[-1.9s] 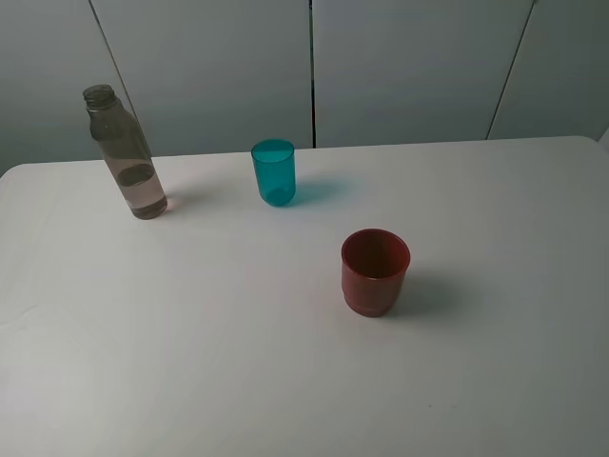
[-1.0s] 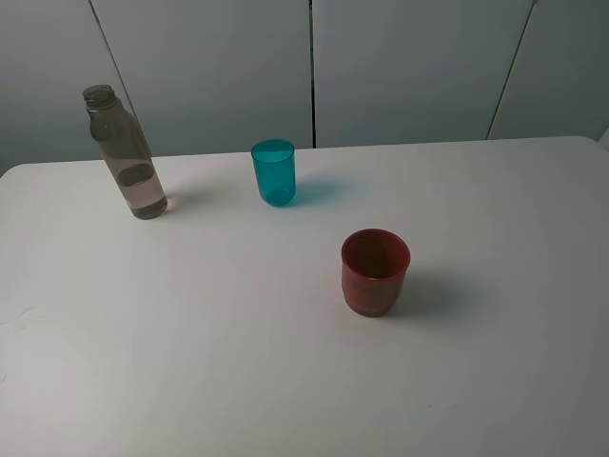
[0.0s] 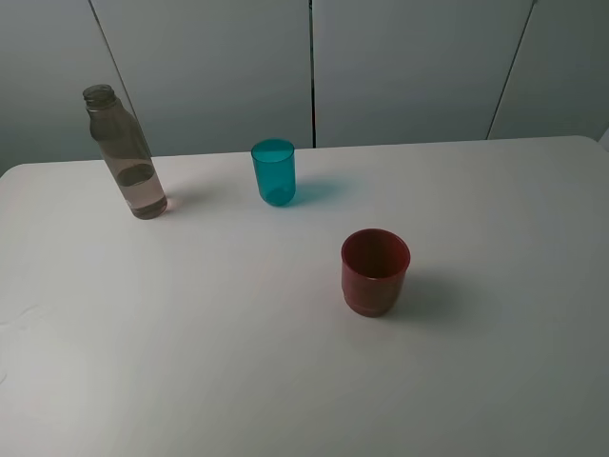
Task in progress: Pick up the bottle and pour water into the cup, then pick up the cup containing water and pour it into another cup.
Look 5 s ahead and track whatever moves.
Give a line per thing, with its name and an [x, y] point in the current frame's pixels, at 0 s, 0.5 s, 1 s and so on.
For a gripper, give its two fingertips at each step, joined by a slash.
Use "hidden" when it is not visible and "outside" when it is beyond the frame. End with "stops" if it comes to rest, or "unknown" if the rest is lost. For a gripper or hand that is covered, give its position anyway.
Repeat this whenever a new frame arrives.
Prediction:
black robot gripper: outside [23, 108]/[1, 94] [60, 136]/[26, 120] [96, 164]/[50, 145] [99, 162]/[52, 143] [101, 160]/[54, 141] [91, 168]/[47, 145] [81, 184]/[41, 163] [92, 189]/[40, 174] [103, 182]/[36, 169] [98, 172]/[30, 158]

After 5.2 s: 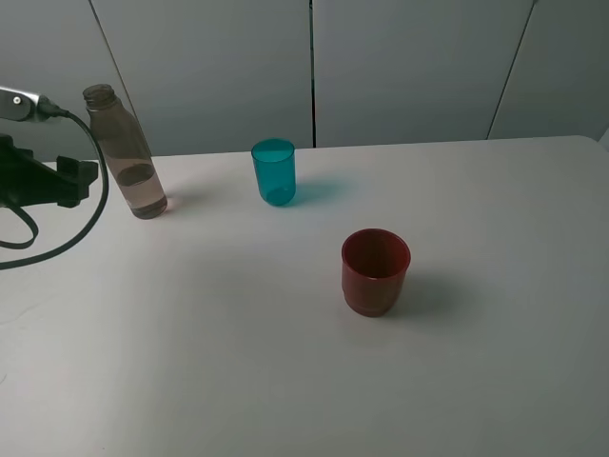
smoky transparent bottle: [127, 154] [127, 154] [127, 154] [127, 154] [127, 154] [127, 153] [128, 152] [128, 152] [128, 150] [125, 129] [123, 107]
black robot gripper: [98, 171]/[29, 157] [106, 173]/[41, 160] [123, 185]/[62, 174] [135, 193]/[79, 185] [149, 184]/[97, 176] [161, 173]/[111, 165] [166, 168]/[114, 161] [165, 167]/[116, 161] [161, 167]/[119, 163] [161, 147]/[116, 141] [161, 127]/[114, 119]

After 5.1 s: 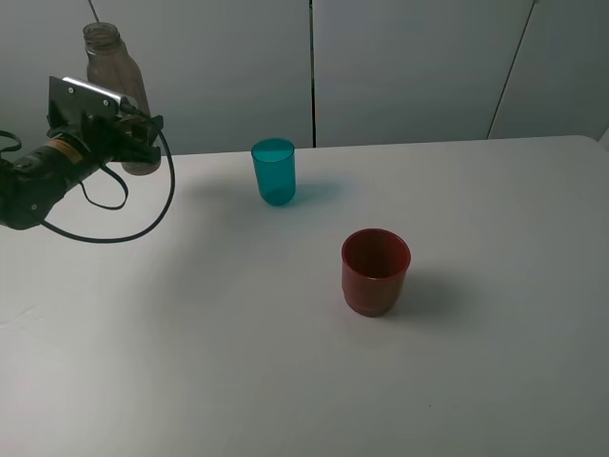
smoky transparent bottle: [123, 102] [132, 99] [147, 105] [161, 110] [165, 115] [169, 119] [176, 128] [184, 137] stops
black robot gripper: [161, 123]/[113, 113] [165, 126]/[114, 112] [175, 133]/[127, 111] [184, 140]/[139, 112] [183, 144]/[144, 113] [183, 149]/[149, 114] [184, 156]/[158, 118] [185, 165]/[167, 122] [186, 168]/[172, 123] stops

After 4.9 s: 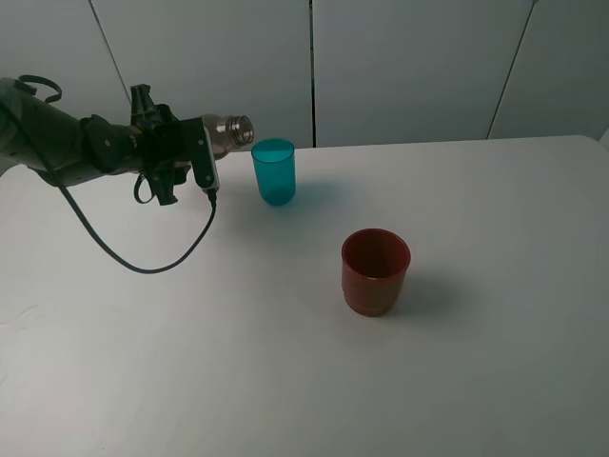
smoky transparent bottle: [188, 141] [185, 135] [189, 136] [194, 136] [203, 139] [204, 129] [206, 128] [207, 125] stops
black robot gripper: [186, 168]/[175, 121] [182, 162]/[171, 115] [185, 161]/[177, 113] [188, 160]/[182, 112] [198, 163]/[193, 114] [199, 154]/[194, 104] [200, 153]/[199, 103] [199, 150]/[200, 100] stops

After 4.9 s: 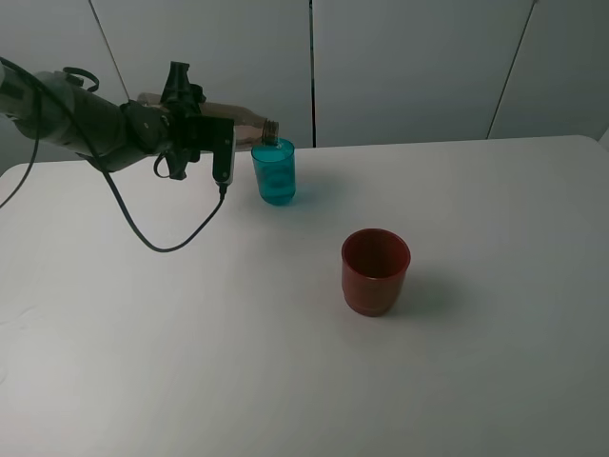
smoky transparent bottle: [207, 122] [210, 122] [209, 118] [202, 119] [200, 121] [202, 123] [201, 123] [195, 121] [193, 118] [193, 114] [197, 109]
black robot gripper: [200, 148]/[202, 97] [201, 148]/[207, 96] [199, 145]/[206, 91] [191, 145]/[198, 92] [188, 146]/[196, 94] [188, 148]/[199, 95] [186, 147]/[201, 95] [180, 145]/[196, 94] [177, 142]/[195, 91] [176, 139]/[195, 87] [179, 133]/[201, 82]

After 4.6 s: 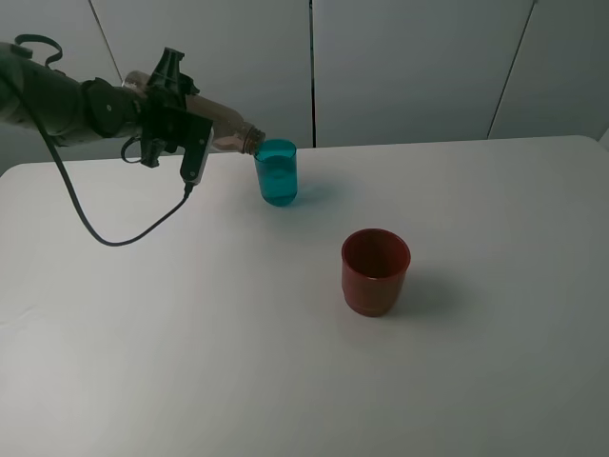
smoky transparent bottle: [193, 113] [197, 108] [202, 103] [202, 101] [202, 99] [205, 93] [197, 64] [168, 55] [123, 80] [102, 118] [112, 156]
black robot gripper: [176, 138]/[195, 87] [180, 132]/[202, 81] [184, 126]/[208, 76] [184, 124]/[210, 75] [185, 123]/[206, 72] [197, 119]/[193, 67] [206, 90]/[173, 48] [195, 77]/[144, 55] [159, 104]/[100, 93] [137, 135]/[81, 129] [143, 171]/[93, 169]

